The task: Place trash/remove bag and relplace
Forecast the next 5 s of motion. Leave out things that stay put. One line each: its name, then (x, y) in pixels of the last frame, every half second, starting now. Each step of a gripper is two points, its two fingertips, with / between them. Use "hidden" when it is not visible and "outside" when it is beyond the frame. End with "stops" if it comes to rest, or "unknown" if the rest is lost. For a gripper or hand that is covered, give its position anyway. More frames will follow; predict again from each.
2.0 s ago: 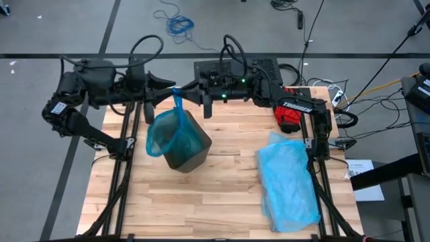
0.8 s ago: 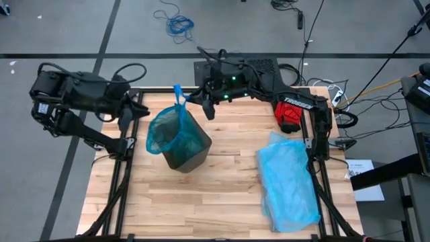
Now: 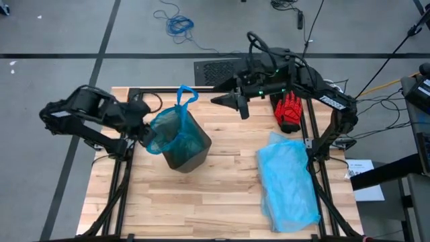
blue drawstring trash bag: (175, 134) (175, 134) (177, 134) (176, 134) (175, 135) (191, 113) (201, 108) (206, 105) (208, 105) stops
dark grey plastic bin: (183, 141) (183, 141) (183, 141) (183, 141) (184, 143) (200, 124) (210, 120) (214, 115) stops
robot's left gripper: (154, 131)/(157, 134) (154, 133)/(158, 134) (178, 135)/(181, 138) (167, 116)/(170, 118) (154, 103)/(156, 104) (153, 100)/(155, 102) (152, 112)/(155, 113) (164, 132)/(165, 132) (181, 133)/(181, 133) (180, 122)/(180, 122) (188, 108)/(188, 108)
robot's right gripper: (211, 101)/(211, 92) (214, 109)/(214, 100) (218, 117)/(220, 109) (204, 132)/(209, 126) (203, 135)/(203, 134) (218, 115)/(218, 115) (229, 108)/(229, 108) (232, 104)/(233, 104) (233, 104)/(234, 103) (227, 98)/(227, 98) (200, 105)/(200, 105)

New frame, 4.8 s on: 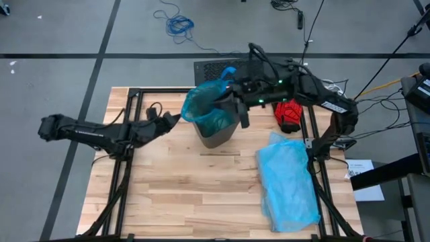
blue drawstring trash bag: (209, 107) (213, 109) (213, 109) (216, 109) (219, 111) stops
robot's left gripper: (182, 114)/(182, 114) (193, 103)/(193, 103) (190, 97)/(190, 97) (196, 100)/(196, 100) (199, 108)/(199, 108) (195, 113)/(195, 115) (193, 112)/(193, 113) (194, 110)/(194, 109) (195, 105)/(194, 104) (199, 112)/(198, 111) (195, 116)/(195, 115)
robot's right gripper: (208, 103)/(208, 103) (201, 108)/(201, 108) (206, 104)/(206, 104) (205, 103)/(205, 103) (205, 103)/(205, 103) (206, 102)/(206, 102) (203, 117)/(205, 112) stops

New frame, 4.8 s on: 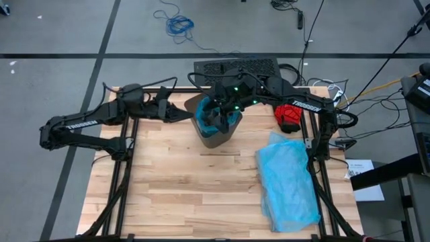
robot's left gripper: (194, 116)/(194, 115) (195, 112)/(195, 111) (197, 113)/(197, 112) (198, 113)/(198, 113) (191, 107)/(191, 107) (187, 108)/(187, 108) (192, 105)/(192, 105) (191, 100)/(191, 100) (180, 94)/(179, 97) (189, 107)/(190, 111) (201, 112)/(202, 113)
robot's right gripper: (202, 118)/(203, 110) (202, 118)/(203, 110) (202, 118)/(203, 110) (204, 118)/(205, 109) (203, 113)/(205, 104) (195, 109)/(196, 99) (192, 112)/(192, 106) (191, 106)/(191, 106) (191, 105)/(191, 105) (191, 104)/(191, 104) (190, 102)/(190, 102)

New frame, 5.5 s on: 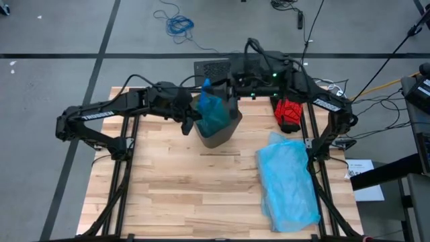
robot's left gripper: (204, 117)/(204, 117) (203, 118)/(203, 118) (204, 116)/(204, 116) (199, 109)/(199, 113) (204, 106)/(207, 114) (210, 110)/(211, 113) (206, 114)/(206, 114) (202, 105)/(203, 108) (198, 100)/(199, 106) (197, 89)/(198, 96) (208, 84)/(209, 91)
robot's right gripper: (202, 87)/(202, 87) (207, 84)/(207, 84) (208, 87)/(209, 83) (209, 86)/(209, 86) (206, 88)/(206, 88) (206, 84)/(206, 84) (228, 70)/(228, 70) (224, 75)/(224, 75) (221, 77)/(221, 77) (209, 84)/(209, 84) (208, 81)/(208, 81)

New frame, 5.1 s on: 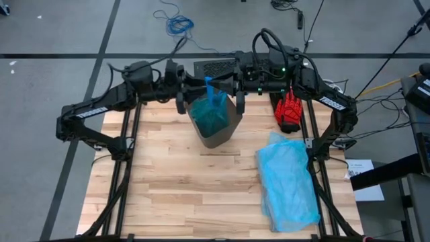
blue drawstring trash bag: (210, 112) (210, 112) (211, 112) (211, 112) (211, 112) (212, 111) (210, 107) (204, 96) (184, 78) (169, 78) (169, 78)
robot's left gripper: (209, 82)/(210, 89) (209, 91)/(208, 98) (204, 91)/(202, 98) (207, 87)/(206, 93) (211, 83)/(210, 90) (213, 84)/(213, 86) (204, 68)/(204, 68) (178, 36)/(178, 36) outside outside outside
robot's right gripper: (208, 82)/(208, 82) (208, 83)/(208, 83) (208, 83)/(208, 83) (208, 84)/(208, 84) (208, 84)/(208, 84) (208, 82)/(208, 82) (207, 78)/(208, 73) (217, 73)/(217, 63) stops

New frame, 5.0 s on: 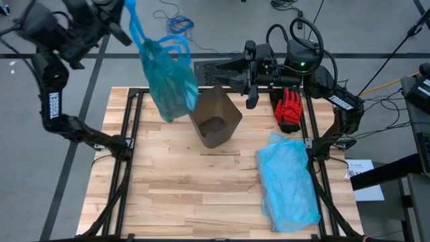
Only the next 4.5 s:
blue drawstring trash bag: (169, 78) (165, 75) (159, 71) (146, 66) (152, 73) (187, 84) (158, 93) (149, 100) stops
robot's left gripper: outside outside outside outside (144, 5)/(144, 5) (155, 38)/(155, 38) (134, 45)/(134, 45) (151, 55)/(151, 55) (155, 70)/(155, 70) (159, 77)/(162, 78)
robot's right gripper: (216, 76)/(216, 67) (216, 74)/(217, 65) (216, 73)/(217, 64) (217, 67)/(218, 58) (218, 64)/(220, 55) (218, 65)/(219, 57) (218, 65)/(219, 57) (214, 69)/(216, 61) stops

